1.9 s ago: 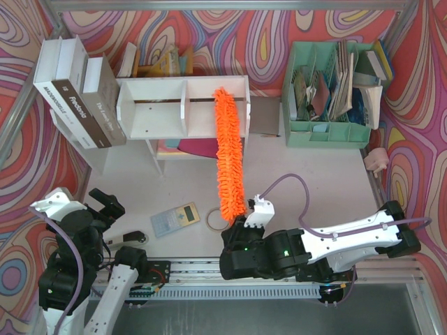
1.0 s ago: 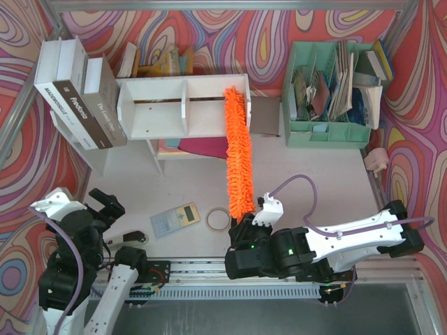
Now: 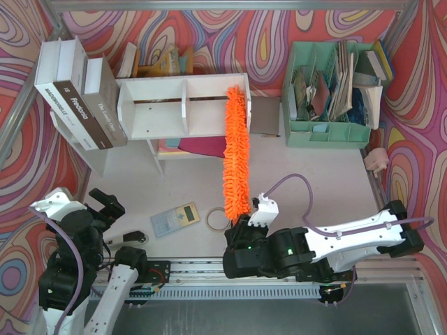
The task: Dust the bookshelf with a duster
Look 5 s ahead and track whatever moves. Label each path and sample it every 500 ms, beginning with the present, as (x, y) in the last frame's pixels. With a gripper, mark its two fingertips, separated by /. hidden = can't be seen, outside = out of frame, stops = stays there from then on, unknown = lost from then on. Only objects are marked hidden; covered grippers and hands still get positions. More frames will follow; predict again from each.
orange fluffy duster: (236, 177) (231, 177) (222, 177) (212, 174) (212, 161) (200, 176) (197, 200) (209, 208) (210, 204) (200, 200) (198, 191)
robot's right gripper: (227, 233)/(234, 233) (202, 241)/(210, 240) (223, 233)/(230, 233) (214, 234)/(221, 233) (219, 226)/(226, 225) (220, 234)/(226, 229) (229, 255)/(234, 250) (237, 257)/(243, 252) (239, 252)/(244, 249) (225, 250)/(231, 246) (217, 239)/(223, 235)

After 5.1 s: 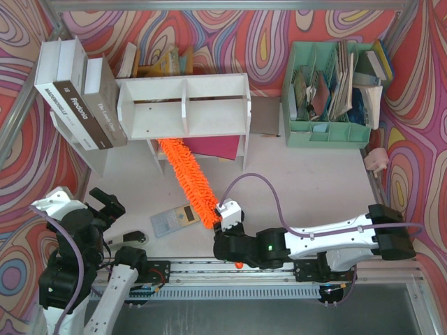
orange fluffy duster: (198, 189) (215, 181) (208, 184) (225, 180) (219, 181) (244, 177) (237, 178) (236, 178) (240, 178) (241, 178) (231, 178)
robot's right gripper: (215, 238)/(221, 234) (227, 231)/(233, 229) (221, 233)/(228, 231) (235, 229)/(242, 227) (230, 231)/(236, 229) (247, 226)/(254, 225) (236, 229)/(243, 227) (245, 227)/(251, 227) (246, 230)/(253, 229) (242, 225)/(248, 225) (240, 229)/(247, 228)

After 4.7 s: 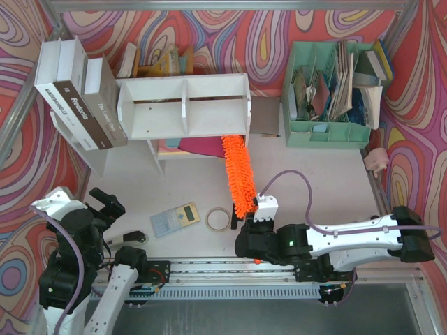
orange fluffy duster: (240, 179) (224, 178) (200, 182) (189, 181) (188, 183) (190, 186) (192, 191) (195, 195) (198, 199) stops
robot's right gripper: (243, 229)/(249, 228) (231, 227)/(237, 226) (217, 235)/(223, 233) (203, 233)/(209, 230) (203, 231)/(209, 229) (213, 238)/(218, 235) (212, 243)/(218, 239) (215, 239)/(221, 236) (220, 249)/(226, 245) stops

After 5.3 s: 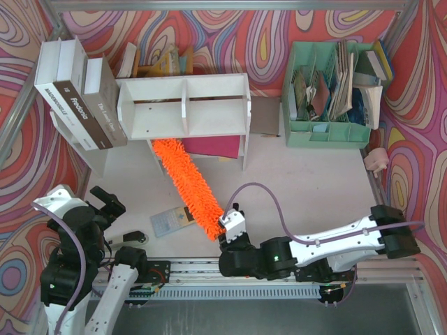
orange fluffy duster: (199, 199) (207, 191) (221, 192) (248, 188) (217, 196) (211, 210) (213, 213) (217, 216) (219, 215) (215, 208) (213, 201)
robot's right gripper: (222, 247)/(227, 243) (228, 241)/(234, 237) (239, 241)/(245, 238) (256, 235)/(262, 233) (240, 244)/(246, 240) (244, 255)/(249, 250) (246, 258)/(251, 254) (247, 258)/(251, 253) (252, 258)/(257, 254) (240, 251)/(245, 247) (232, 246)/(237, 242)

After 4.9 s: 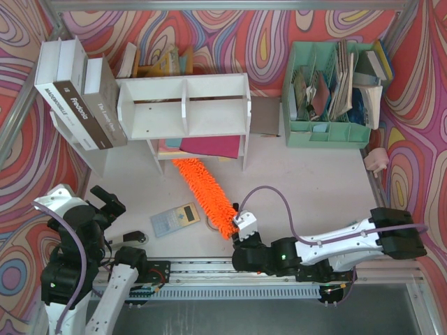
orange fluffy duster: (212, 201) (219, 199) (208, 201) (230, 196) (225, 196) (250, 193) (248, 193) (245, 198) (234, 195) (219, 200) (201, 204)
robot's right gripper: (234, 246)/(240, 242) (236, 244)/(242, 241) (229, 245)/(235, 241) (249, 241)/(255, 239) (236, 242)/(242, 240) (257, 240)/(263, 238) (253, 239)/(259, 238) (256, 244)/(262, 243) (247, 242)/(253, 240) (237, 242)/(242, 240) (222, 245)/(227, 242)

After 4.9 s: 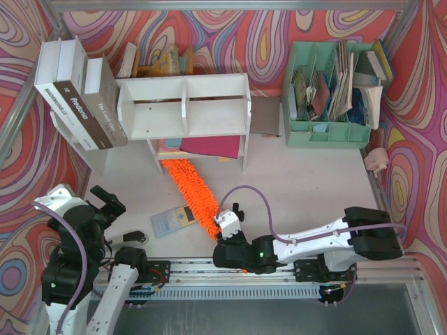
orange fluffy duster: (201, 204) (201, 205) (202, 206) (202, 206) (204, 204) (204, 204) (202, 201) (199, 197) (198, 194) (197, 191) (202, 200)
robot's right gripper: (223, 246)/(229, 242) (220, 242)/(226, 239) (220, 243)/(225, 239) (226, 248)/(231, 245) (226, 245)/(232, 242) (229, 249)/(235, 245) (225, 244)/(231, 241) (222, 240)/(227, 236) (222, 239)/(228, 236) (218, 232)/(224, 229) (219, 237)/(225, 233)

